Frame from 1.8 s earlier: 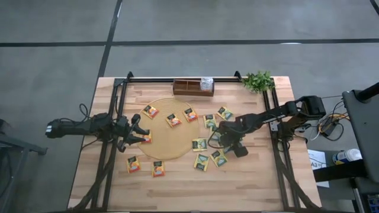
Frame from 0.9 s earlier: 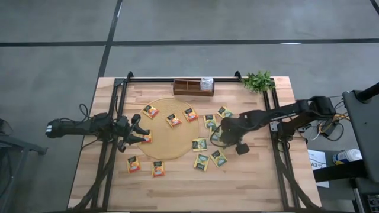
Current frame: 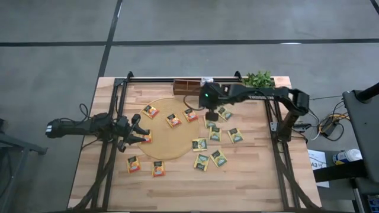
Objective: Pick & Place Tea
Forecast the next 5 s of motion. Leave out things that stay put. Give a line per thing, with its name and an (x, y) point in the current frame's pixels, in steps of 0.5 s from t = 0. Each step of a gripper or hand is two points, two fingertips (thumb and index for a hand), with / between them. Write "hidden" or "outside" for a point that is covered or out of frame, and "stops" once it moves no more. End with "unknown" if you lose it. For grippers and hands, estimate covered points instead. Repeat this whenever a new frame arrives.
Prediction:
human hand: outside outside (213, 210)/(214, 201) (213, 209)/(214, 199) (212, 207)/(213, 196) (213, 207)/(213, 193) (213, 206)/(214, 190) (213, 206)/(214, 190) (214, 209)/(215, 193) (214, 211)/(216, 196) (218, 212)/(220, 205)
robot's right gripper: (205, 104)/(205, 104) (201, 92)/(201, 92) (196, 84)/(196, 84) (194, 85)/(194, 85) (195, 83)/(195, 82) (196, 83)/(196, 83) (195, 85)/(195, 80) (193, 85)/(194, 78) (194, 82)/(196, 75) (196, 87)/(197, 81) (198, 88)/(199, 82)

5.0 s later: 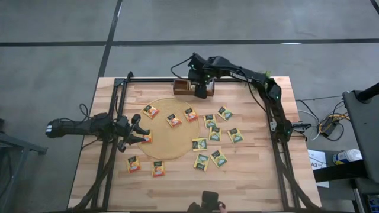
robot's right gripper: (197, 88)/(199, 82) (209, 96)/(210, 91) (222, 113)/(222, 108) (223, 139)/(220, 133) (227, 153)/(221, 144) (225, 165)/(217, 155) (223, 166)/(216, 156) (220, 160)/(218, 157) (218, 156)/(218, 156) (216, 139)/(216, 139) (212, 110)/(212, 110)

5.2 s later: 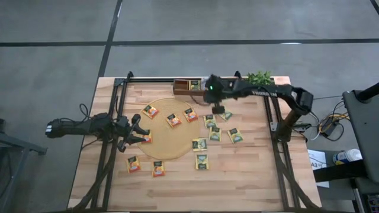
human hand: outside outside outside (212, 206)/(213, 192) (213, 205)/(213, 189) (214, 205)/(214, 187) (215, 203)/(214, 185) (215, 198)/(212, 181) (215, 198)/(213, 180) outside outside
robot's right gripper: (208, 98)/(208, 98) (198, 84)/(198, 83) (195, 84)/(195, 84) (196, 83)/(196, 82) (196, 86)/(196, 81) (197, 88)/(196, 78) (197, 89)/(197, 78) (194, 87)/(194, 77) (196, 86)/(196, 76) (193, 85)/(193, 74) (201, 89)/(202, 79)

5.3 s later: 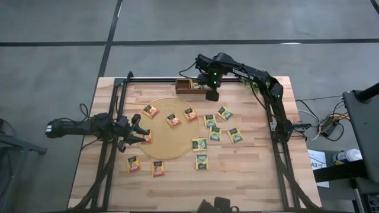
green and yellow tea bag: (235, 135) (235, 135) (235, 135) (235, 135) (235, 135) (232, 136) (232, 135) hidden hidden (196, 85) (195, 84)
robot's right gripper: (210, 99)/(211, 89) (222, 113)/(221, 102) (237, 131)/(236, 120) (239, 138)/(235, 126) (238, 142)/(235, 131) (232, 141)/(230, 133) (231, 137)/(230, 136) (225, 122)/(225, 121) (214, 96)/(214, 95) (200, 84)/(200, 83) (195, 81)/(195, 81)

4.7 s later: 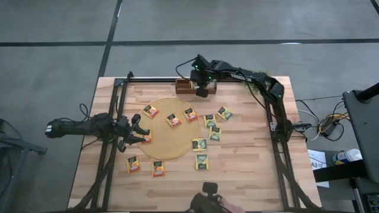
human hand: (221, 207)/(220, 199) (217, 202)/(217, 191) (219, 202)/(218, 190) (219, 202)/(218, 188) (219, 200)/(218, 185) (219, 198)/(218, 183) (219, 196)/(218, 180) (219, 196)/(218, 179) (220, 196)/(219, 179) outside outside
robot's right gripper: (198, 83)/(198, 83) (197, 81)/(197, 81) (199, 85)/(199, 82) (198, 87)/(199, 80) (199, 88)/(199, 77) (196, 86)/(196, 76) (198, 85)/(198, 75) (200, 84)/(200, 73) (197, 82)/(198, 71) (200, 93)/(201, 83) (205, 111)/(205, 101)

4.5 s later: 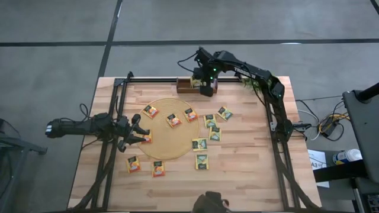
green and yellow tea bag: (210, 121) (210, 121) (210, 121) (210, 121) (210, 121) (210, 120) (210, 119) (207, 113) (202, 100) (200, 94) (198, 87)
robot's right gripper: (200, 93)/(201, 83) (205, 111)/(205, 101) (214, 119)/(210, 108) (217, 119)/(213, 107) (212, 122)/(210, 112) (212, 125)/(211, 116) (209, 119)/(209, 116) (207, 114)/(207, 114) (199, 84)/(199, 84) (200, 72)/(200, 72) (198, 72)/(198, 72)

